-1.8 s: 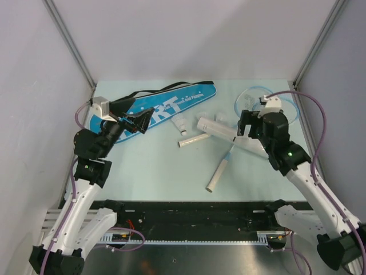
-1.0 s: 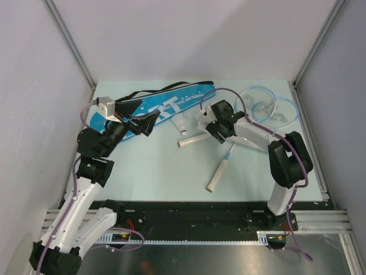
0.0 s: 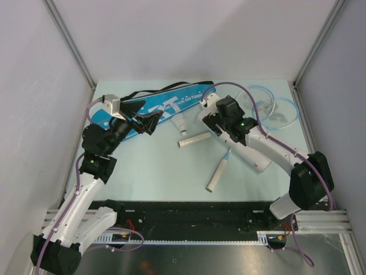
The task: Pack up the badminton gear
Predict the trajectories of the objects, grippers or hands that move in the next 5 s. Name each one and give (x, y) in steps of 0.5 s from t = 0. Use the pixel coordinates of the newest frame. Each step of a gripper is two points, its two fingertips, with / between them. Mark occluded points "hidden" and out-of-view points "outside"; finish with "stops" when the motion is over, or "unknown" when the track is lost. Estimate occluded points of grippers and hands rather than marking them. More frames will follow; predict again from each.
white shuttlecock tube: (235, 141) (234, 140) (231, 135) (205, 125) (180, 132) (174, 138) (169, 138) (165, 140) (164, 137) (163, 136) (164, 139)
clear round lid: (203, 113) (204, 113) (202, 105) (185, 80) (168, 83) (162, 92) (159, 94) (160, 97) (165, 95) (171, 96) (178, 104)
robot's left gripper: (146, 101)/(162, 110) (148, 102)/(164, 111) (150, 103)/(166, 112) (155, 105)/(168, 110) (170, 111)/(177, 114) (173, 110)/(177, 113) (168, 110)/(175, 115) (162, 112)/(172, 119) (167, 126)/(177, 132) (161, 128)/(172, 136) (166, 134)/(177, 144)
robot's right gripper: (218, 125)/(232, 111) (219, 136)/(231, 125) (219, 133)/(227, 124) (193, 109)/(205, 104) (172, 124)/(181, 120) (164, 136)/(176, 129) (166, 149)/(178, 137) (160, 157)/(169, 149) (157, 151)/(166, 143) (182, 146)/(196, 135) (188, 110)/(196, 105)

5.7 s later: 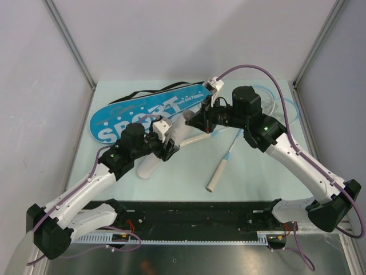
white shuttlecock tube: (166, 144) (170, 144) (168, 144) (160, 143) (156, 140) (156, 140) (159, 143) (160, 145) (162, 148) (164, 149) (162, 146)
clear round lid: (189, 116) (206, 115) (228, 107) (248, 146) (254, 160) (255, 163) stops
white shuttlecock: hidden hidden (221, 119) (221, 119) (221, 119) (221, 119) (221, 119) (219, 117) (210, 107) (198, 107) (188, 105)
robot's left gripper: (169, 136)/(179, 148) (175, 132)/(184, 145) (172, 133)/(182, 145) (162, 133)/(173, 143) (155, 127)/(168, 137) (155, 129)/(167, 138) (160, 132)/(172, 142) (162, 133)/(173, 143) (165, 137)/(175, 146) (168, 139)/(178, 149) (165, 134)/(175, 145)
robot's right gripper: (186, 121)/(186, 121) (206, 115)/(206, 115) (225, 104)/(225, 104) (244, 127)/(244, 127) (248, 150)/(261, 158) (215, 114)/(229, 117) (222, 108)/(229, 107) (220, 114)/(220, 114) (215, 89)/(215, 89) (196, 101)/(196, 101) (187, 111)/(191, 108)

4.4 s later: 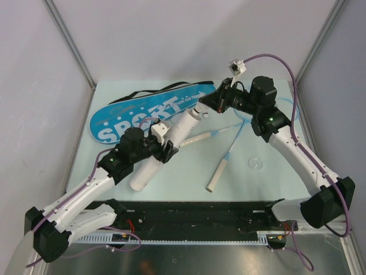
white shuttlecock tube: (165, 150) (162, 147) (160, 149) (158, 148) (151, 141) (144, 137) (145, 137) (146, 137) (158, 143) (164, 149) (166, 146)
white shuttlecock: (200, 107) (190, 106) hidden hidden hidden hidden hidden hidden hidden hidden hidden
white shuttlecock: (204, 109) hidden hidden hidden (204, 109) (204, 109) (204, 109) (207, 117) (212, 105) (210, 91) (196, 101)
robot's left gripper: (168, 139)/(178, 149) (166, 135)/(176, 146) (165, 137)/(175, 148) (163, 139)/(173, 151) (151, 129)/(164, 138) (142, 125)/(156, 132) (143, 126)/(158, 133) (144, 126)/(158, 133) (158, 131)/(170, 141) (167, 138)/(177, 149) (167, 136)/(177, 148)
robot's right gripper: (199, 99)/(199, 99) (188, 111)/(191, 109) (180, 123)/(182, 117) (174, 131)/(177, 122) (205, 84)/(219, 81) (211, 86)/(221, 97) (208, 99)/(215, 107) (212, 112)/(213, 112) (218, 98)/(218, 98) (216, 78)/(216, 78) (197, 92)/(197, 92)

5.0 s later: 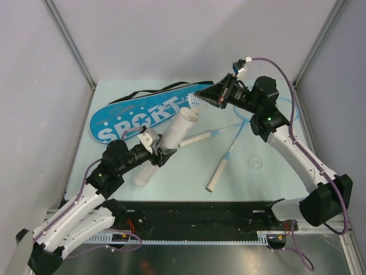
white shuttlecock tube: (166, 146) (166, 145) (164, 146) (156, 142) (147, 138) (139, 135) (130, 135) (133, 137) (135, 137) stops
white shuttlecock: (194, 103) (194, 107) (185, 112) hidden hidden hidden hidden hidden hidden hidden hidden
white shuttlecock: hidden hidden hidden hidden hidden (179, 121) (179, 121) (180, 121) (182, 122) (186, 122) (186, 122)
robot's left gripper: (167, 136)/(176, 148) (166, 135)/(176, 147) (164, 136)/(174, 149) (162, 135)/(172, 148) (161, 134)/(172, 147) (136, 125)/(151, 131) (124, 127)/(141, 131) (128, 127)/(144, 131) (130, 128)/(146, 132) stops
robot's right gripper: (195, 93)/(195, 93) (196, 92)/(196, 92) (187, 96)/(187, 96) (181, 101)/(181, 101) (180, 114)/(187, 111) (184, 98)/(199, 98) (178, 116)/(186, 118) (165, 121)/(178, 112) (173, 124)/(185, 114) (180, 116)/(191, 110) (177, 117)/(185, 113)

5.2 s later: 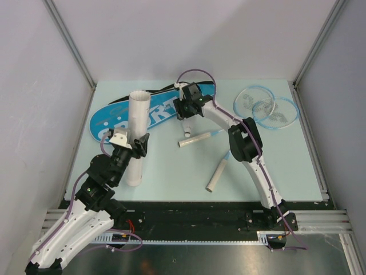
white shuttlecock tube: (137, 137) (139, 138) (140, 138) (141, 138) (142, 138) (150, 143) (162, 150) (163, 152) (162, 154) (160, 157) (157, 159)
white shuttlecock: hidden hidden (145, 96) (145, 96) (147, 96) (162, 104) (183, 114) hidden hidden hidden hidden
white shuttlecock: (186, 123) (189, 122) (191, 122) (192, 121) (203, 118) (208, 103) (198, 98) (187, 116) (186, 119) hidden hidden
white shuttlecock: (187, 128) (189, 128) (190, 128) (191, 128) (194, 130) (194, 130) (193, 129) (193, 129) (193, 129) hidden hidden
robot's left gripper: (133, 128)/(148, 133) (135, 128)/(151, 133) (136, 129)/(152, 134) (137, 129)/(152, 134) (137, 129)/(152, 134) (150, 132)/(163, 139) (165, 141)/(175, 152) (166, 141)/(175, 153) (168, 144)/(176, 157) stops
robot's right gripper: (179, 118)/(186, 115) (184, 112)/(194, 110) (190, 111)/(195, 110) (189, 117)/(193, 116) (191, 118)/(191, 118) (211, 86)/(211, 86) (198, 93)/(198, 93) (184, 121)/(186, 118) (178, 133)/(181, 125) (171, 146)/(175, 134) (175, 147)/(179, 132)

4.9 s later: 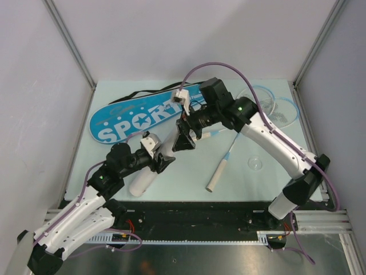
white shuttlecock tube: (158, 159) (152, 153) (147, 147) (145, 145) (150, 147) (159, 152) (166, 157) stops
white shuttlecock: hidden hidden (193, 129) (192, 130) (194, 125) (201, 113) (207, 105) (207, 118) (203, 124) (198, 127) hidden
robot's left gripper: (166, 145)/(175, 157) (150, 133)/(163, 142) (143, 131)/(157, 138) (145, 131)/(158, 139) (146, 132)/(160, 140) (159, 137)/(170, 147) (171, 146)/(179, 159) stops
robot's right gripper: (173, 149)/(177, 134) (195, 105)/(206, 94) (188, 119)/(197, 116) (190, 125)/(195, 123) (195, 124)/(195, 124) (216, 87)/(216, 87) (213, 108)/(213, 108) (208, 123)/(208, 123) (206, 127)/(206, 127) (198, 131)/(198, 131) (205, 127)/(207, 124)

